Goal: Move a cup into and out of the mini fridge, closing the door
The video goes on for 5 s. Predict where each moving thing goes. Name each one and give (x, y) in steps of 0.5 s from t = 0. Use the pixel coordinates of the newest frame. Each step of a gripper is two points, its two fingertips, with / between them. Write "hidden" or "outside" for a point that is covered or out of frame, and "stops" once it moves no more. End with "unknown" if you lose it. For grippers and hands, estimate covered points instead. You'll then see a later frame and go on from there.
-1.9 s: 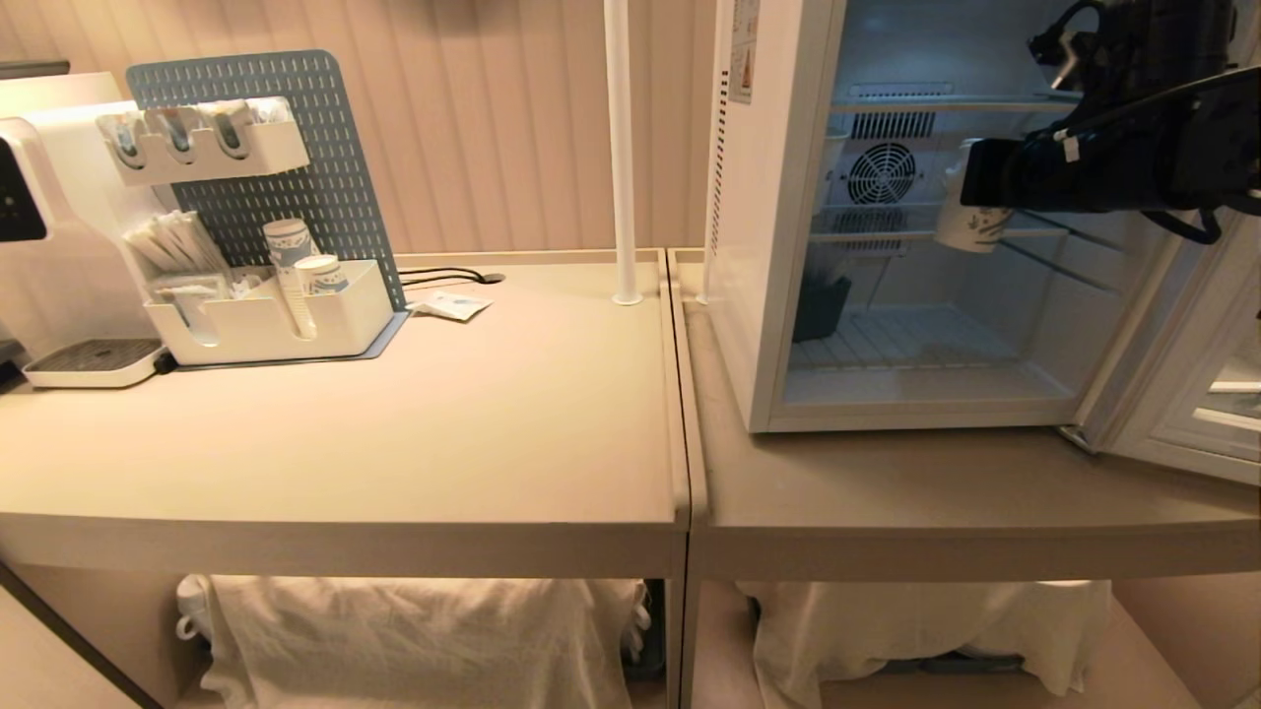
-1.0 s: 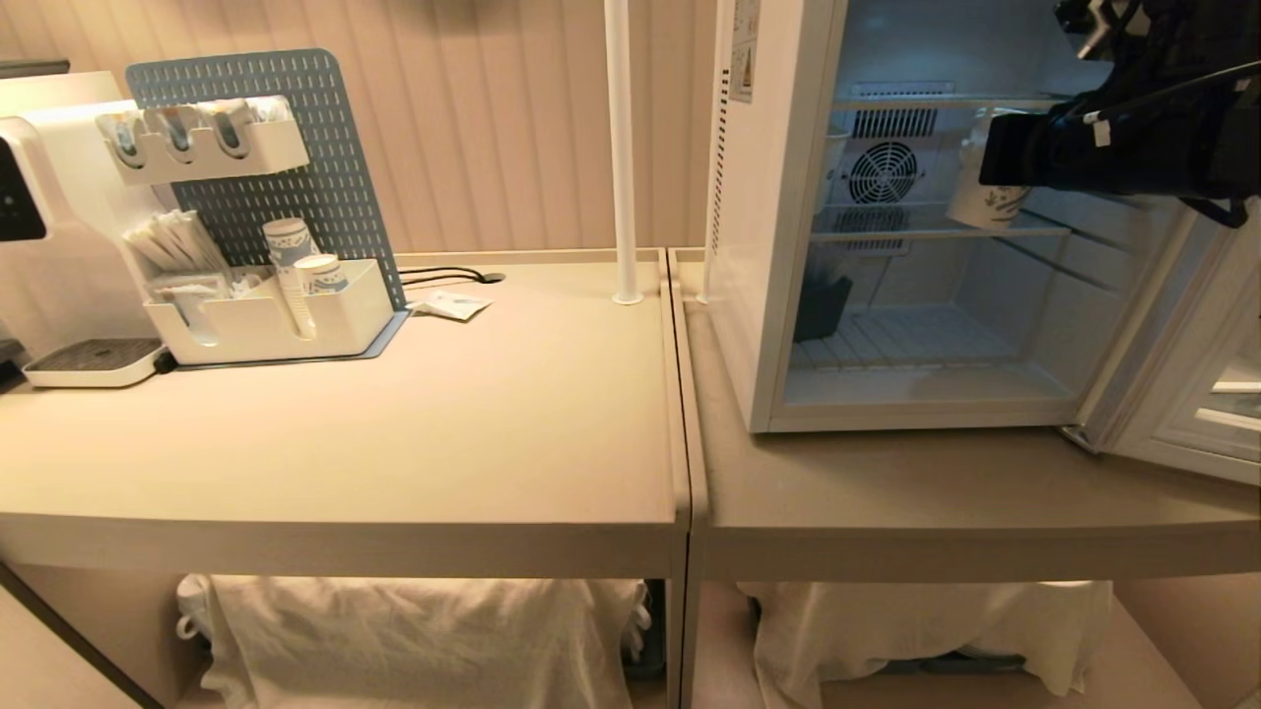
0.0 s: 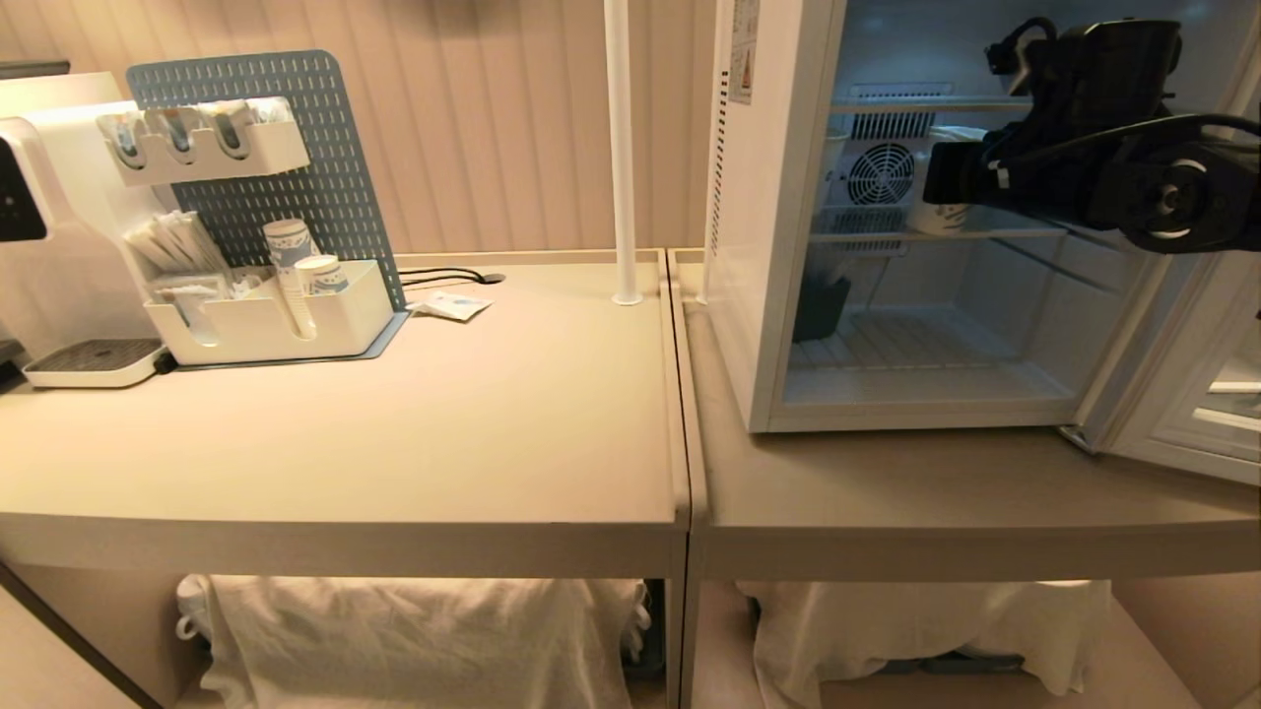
robot's right gripper: (910, 174)/(948, 172) (896, 182)/(930, 179) (884, 191)/(924, 187) (858, 190)/(925, 182) (864, 183)/(945, 170) (896, 235)/(986, 219) (1035, 260)/(1093, 248) outside outside outside outside

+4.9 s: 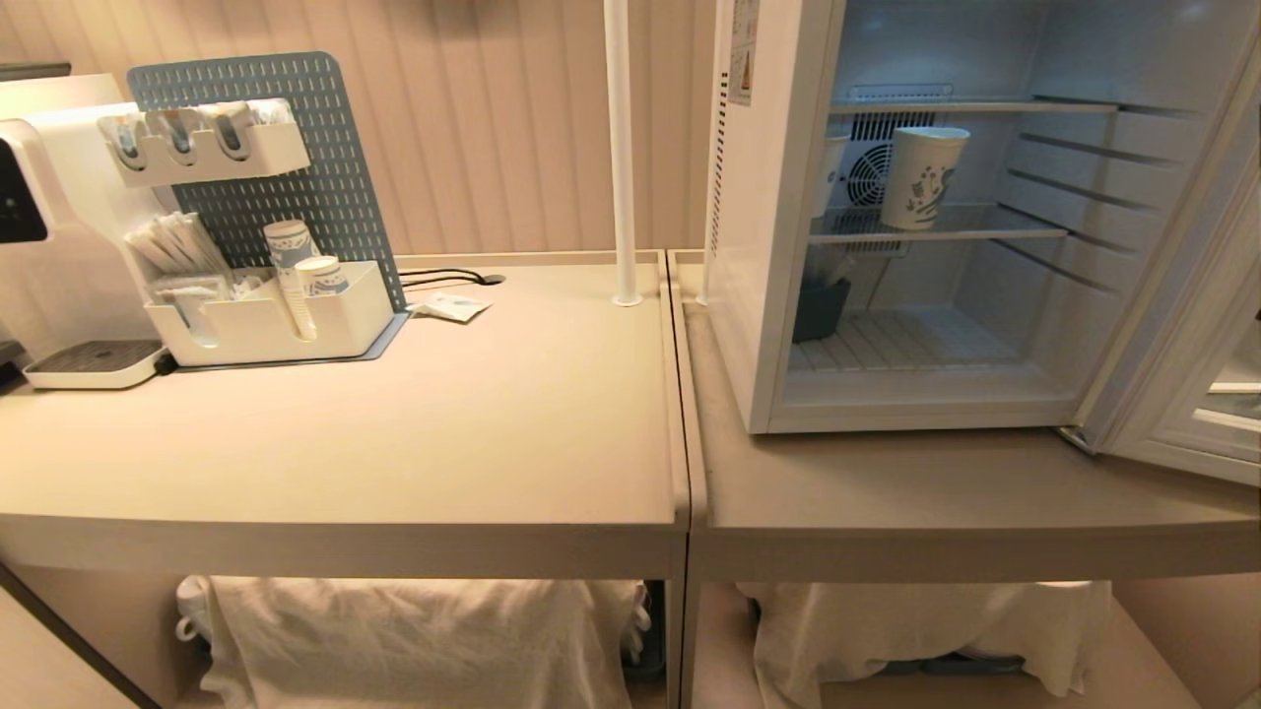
white paper cup with blue pattern: (924, 177) (922, 177) (899, 170) (871, 164) (790, 166) (713, 168) (636, 170) (580, 171) (571, 171) stops
glass mini fridge door: (1198, 299) (1196, 299) (1180, 267) (1161, 234) (1111, 231) (1070, 233) (1028, 235) (993, 236) (985, 236) stops

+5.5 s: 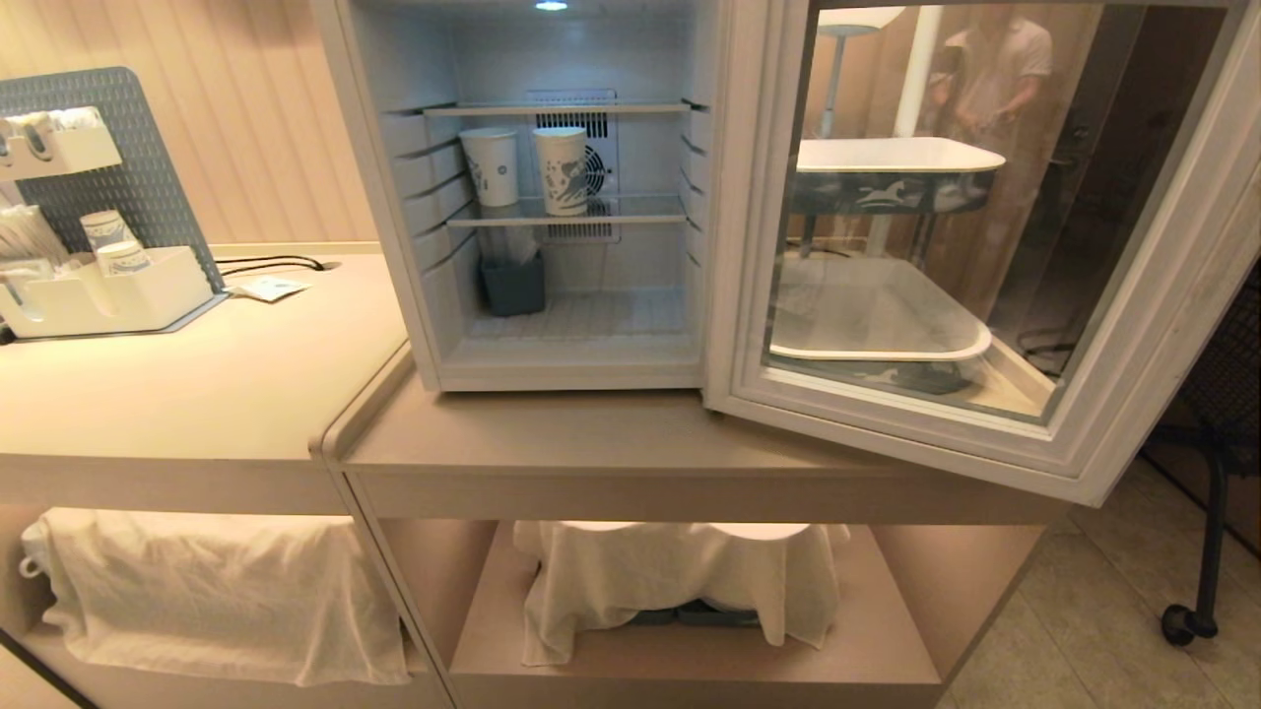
glass mini fridge door: (977, 236) (977, 235) (977, 235) (978, 244) (980, 260) (982, 276) (983, 295) (983, 306) (982, 316) (980, 328) (977, 337)
robot's right gripper: outside outside (1232, 208)/(1236, 208) (1228, 208)/(1231, 208) (1202, 228)/(1206, 228) (1176, 251)/(1180, 252) (1188, 289)/(1192, 289) (1204, 317)/(1208, 317) (1175, 304)/(1180, 305) (1154, 299)/(1157, 299) (1134, 286)/(1137, 287)

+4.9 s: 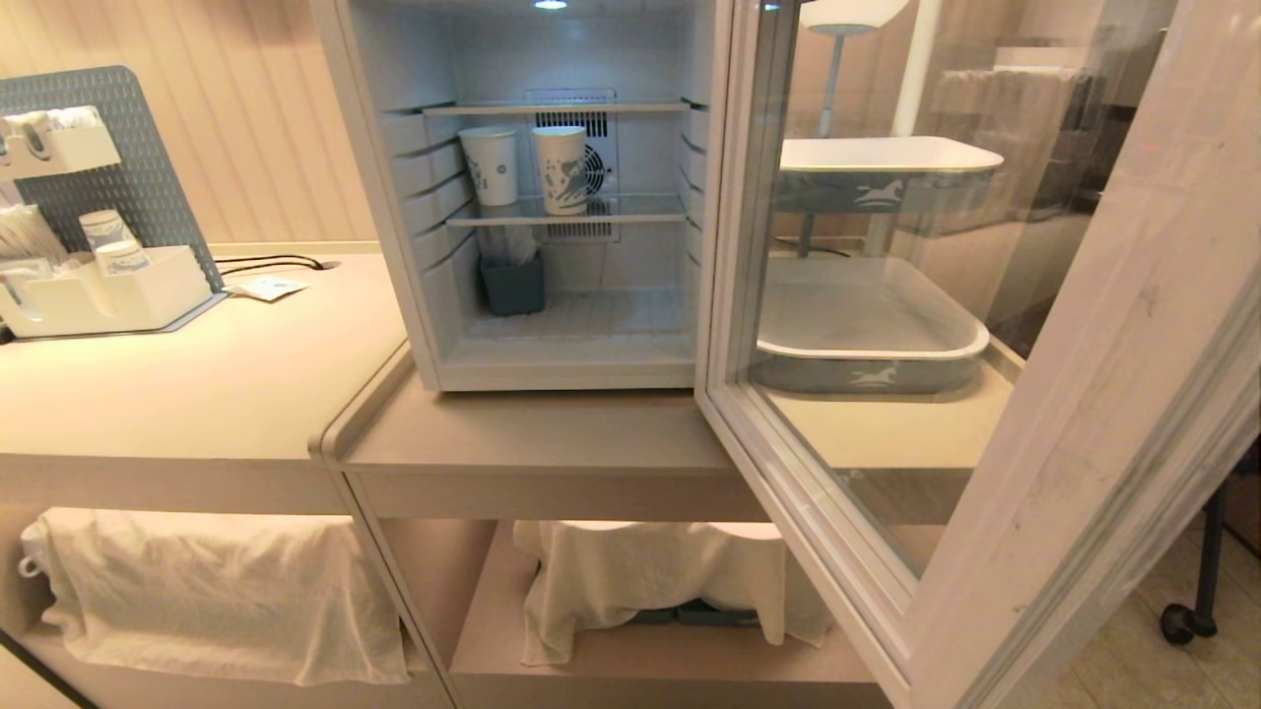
glass mini fridge door: (977, 337) (974, 339) (963, 342) (951, 345) (892, 345) (642, 342) (518, 320) (485, 288) (474, 255) (488, 235) (518, 215)
robot's right gripper: (1139, 288)/(1142, 289) (1104, 273)/(1107, 275) (1039, 249)/(1041, 251) (972, 208)/(974, 211) (858, 176)/(861, 179) (722, 184)/(726, 187) (630, 181)/(634, 184) (575, 226)/(579, 227) (585, 268)/(589, 269) (601, 258)/(604, 258) (615, 289)/(618, 290)

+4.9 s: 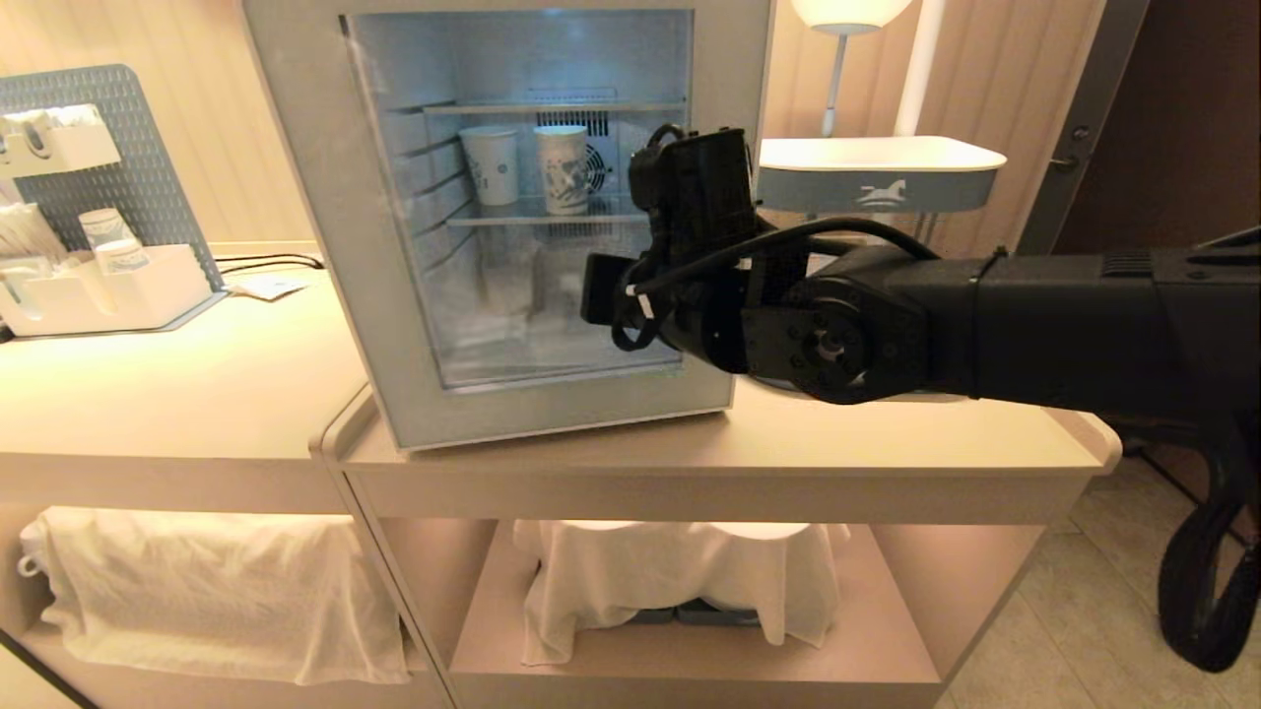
robot's right gripper: (612, 285)/(615, 286) (624, 289)/(627, 289) (641, 260)/(644, 261) (643, 273)/(645, 273) (670, 312)/(673, 312) (827, 373)/(829, 373) (1217, 442)/(1222, 441) outside outside outside outside

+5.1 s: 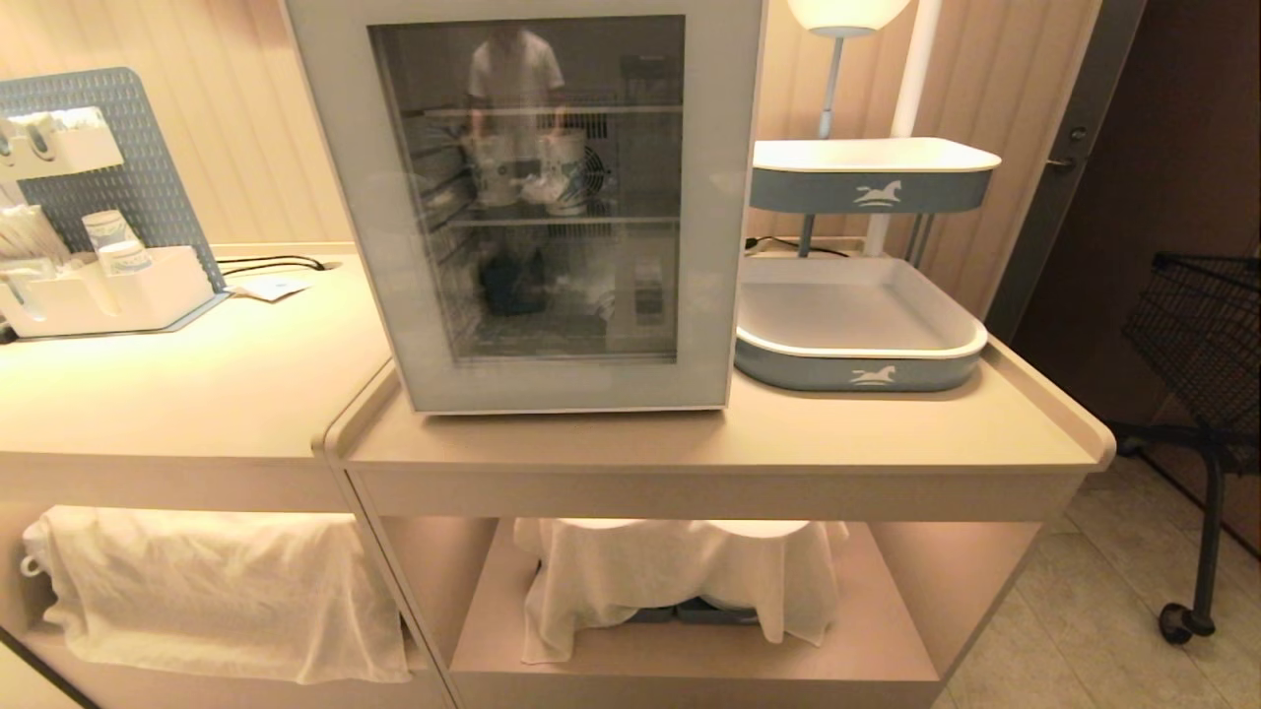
white paper cup with blue pattern: (562, 171) (563, 171) (599, 171) (672, 169) stops
glass mini fridge door: (534, 205) (536, 205) (587, 204) (694, 203) stops
robot's left gripper: outside outside outside outside outside outside outside outside (386, 169)/(389, 167) (374, 203)/(418, 191) (389, 227)/(445, 213)

